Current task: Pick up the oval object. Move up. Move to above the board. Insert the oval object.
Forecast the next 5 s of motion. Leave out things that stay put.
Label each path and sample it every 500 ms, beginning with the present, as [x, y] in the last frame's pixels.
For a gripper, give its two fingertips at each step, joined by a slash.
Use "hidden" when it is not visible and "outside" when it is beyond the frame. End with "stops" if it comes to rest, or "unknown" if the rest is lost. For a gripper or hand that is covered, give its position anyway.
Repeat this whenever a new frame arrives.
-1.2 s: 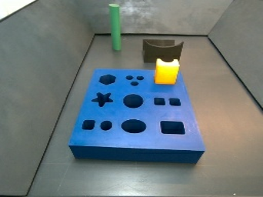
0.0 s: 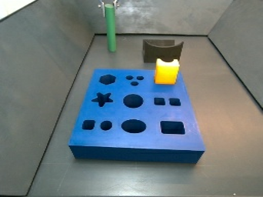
green oval peg: [111, 28] [111, 27] [111, 27] [111, 26] [112, 15] [115, 8] [114, 6] [113, 8] [117, 10] [119, 12] [121, 24]
gripper: [116, 16]/[105, 17] [115, 16]/[104, 17] [116, 16]/[105, 16] [116, 13]/[105, 13] outside outside outside outside outside outside outside

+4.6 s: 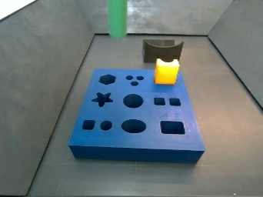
green oval peg: [118, 13] [122, 27] [122, 38] [125, 42] [129, 40] [130, 42] [138, 48] [145, 62] [140, 79] [138, 89] [137, 101]
gripper: outside outside outside outside outside outside [143, 22]/[148, 14] [152, 42]/[158, 31] [147, 75]/[152, 62] [140, 81]/[146, 67] [144, 103]/[149, 88]

